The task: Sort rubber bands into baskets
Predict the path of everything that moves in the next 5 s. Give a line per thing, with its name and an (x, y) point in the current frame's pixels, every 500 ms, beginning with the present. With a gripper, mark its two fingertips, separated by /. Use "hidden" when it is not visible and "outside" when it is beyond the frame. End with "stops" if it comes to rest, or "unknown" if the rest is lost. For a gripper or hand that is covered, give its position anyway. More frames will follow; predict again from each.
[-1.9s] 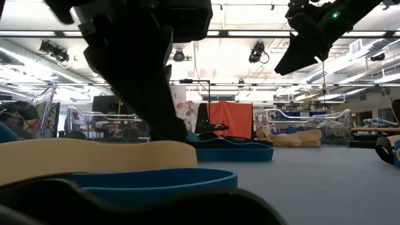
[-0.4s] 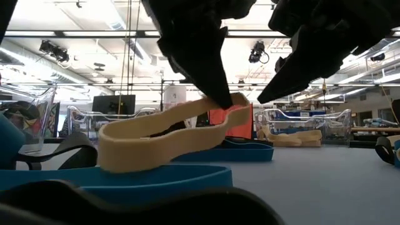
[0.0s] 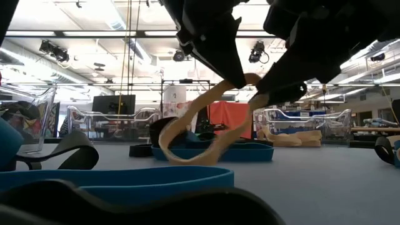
tan rubber band: (211, 120) (236, 122) (265, 103) (269, 72) (284, 92) (292, 111) (294, 135) stops
tan rubber band: (394, 141) (394, 141) (394, 141) (394, 141) (394, 141) (394, 141) (394, 141) (394, 141) (394, 141) (392, 138) (380, 123)
robot's left gripper: (241, 86)/(242, 86) (241, 85)/(242, 85) (224, 65)/(226, 64) (210, 93)/(211, 93) (209, 97)/(211, 97) (213, 93)/(215, 94) (213, 90)/(215, 92) (226, 99)/(228, 100) (235, 115)/(238, 115) (242, 112)/(245, 112) (244, 110)/(247, 110)
robot's right gripper: (257, 91)/(248, 108) (248, 109)/(247, 110) (257, 77)/(257, 77) (261, 63)/(261, 63) (280, 77)/(280, 77) (287, 93)/(289, 93) (285, 104)/(295, 102) (306, 107)/(311, 109) (362, 113)/(362, 117) (394, 136)/(391, 144) outside

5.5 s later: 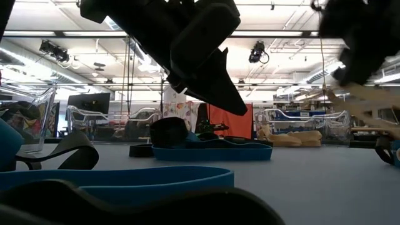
tan rubber band: (369, 109) (302, 69) (305, 78) (303, 105) (298, 122) (297, 130) (296, 136) stops
robot's left gripper: (242, 112)/(245, 112) (230, 102)/(233, 101) (230, 101)/(233, 101) (230, 101)/(233, 100) (233, 98)/(236, 97) (242, 88)/(245, 87) (246, 85)/(249, 84) (247, 85)/(250, 85) (247, 85)/(250, 85) (247, 85)/(250, 84) (244, 82)/(248, 80)
robot's right gripper: (337, 83)/(337, 83) (283, 52)/(283, 52) (286, 68)/(286, 68) (295, 94)/(296, 93) (299, 104)/(306, 101) (312, 102)/(318, 103) (378, 104)/(372, 110) outside outside outside (302, 54)/(302, 54)

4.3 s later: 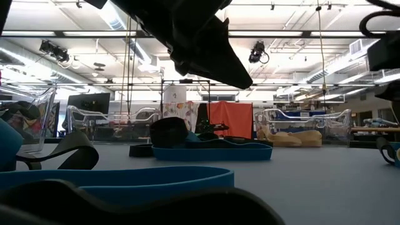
tan rubber band: hidden hidden hidden (289, 84) (289, 106) (290, 123) (291, 130) stops
robot's left gripper: (247, 85)/(250, 84) (245, 84)/(249, 82) (244, 81)/(248, 79) (242, 76)/(246, 74) (242, 76)/(246, 74) (242, 75)/(247, 72) (242, 73)/(246, 70) (242, 72)/(246, 70) (242, 70)/(247, 67) stops
robot's right gripper: outside (337, 71)/(337, 71) (295, 50)/(296, 50) (295, 68)/(295, 68) (288, 98)/(290, 97) (274, 107)/(278, 106) (277, 98)/(280, 98) (303, 101)/(300, 105) (339, 121)/(332, 126) (390, 153)/(363, 166) (389, 114)/(361, 133)

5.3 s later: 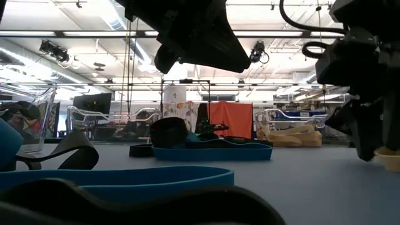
tan rubber band: (390, 159) (351, 122) (313, 85) (319, 100) (336, 128) (354, 156) (341, 139) (304, 102) (293, 103) (301, 130) (304, 135)
robot's right gripper: outside/(372, 163) (391, 158)/(388, 159) (311, 38)/(309, 40) (341, 92)/(338, 94) (343, 119)/(323, 117) (338, 160)/(316, 151) (313, 132)/(312, 132) (278, 73)/(278, 73) (292, 65)/(293, 65) (302, 91)/(305, 90) (295, 100)/(303, 99)

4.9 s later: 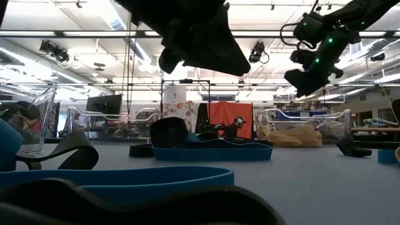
tan rubber band: (398, 154) (398, 154) (398, 154) (398, 154) (398, 154) (395, 159) (396, 158) (392, 153) (371, 133) (331, 103) (290, 77)
black rubber band: hidden hidden hidden hidden hidden hidden hidden hidden hidden (361, 140) (319, 148)
robot's left gripper: (244, 72)/(248, 70) (246, 76)/(250, 75) (245, 81)/(249, 80) (246, 81)/(250, 80) (247, 84)/(251, 83) (250, 80)/(254, 78) stops
robot's right gripper: (297, 98)/(304, 96) (287, 92)/(293, 97) (295, 79)/(297, 88) (344, 99)/(334, 108) outside outside outside outside (360, 109)/(359, 109) (292, 32)/(292, 32) (278, 29)/(278, 29)

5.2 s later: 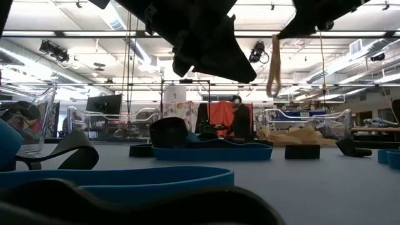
tan rubber band: (274, 66) (292, 86) (289, 110) (287, 130) (288, 134) stops
black rubber band: (19, 115) (19, 115) (19, 115) (19, 115) (19, 115) (19, 115) (19, 115) (19, 115) (19, 115) (19, 115) (32, 101)
robot's left gripper: (250, 79)/(254, 78) (249, 80)/(253, 78) (245, 87)/(249, 86) (237, 95)/(240, 95) (187, 85)/(190, 85) (110, 76)/(112, 76) (80, 69)/(84, 71) (46, 94)/(51, 96) (35, 107)/(42, 107) (26, 110)/(30, 111) (32, 100)/(32, 100)
robot's right gripper: (278, 38)/(278, 38) (291, 66)/(291, 66) (282, 103)/(282, 103) (281, 104)/(285, 104) (268, 84)/(270, 87) (262, 72)/(264, 75) stops

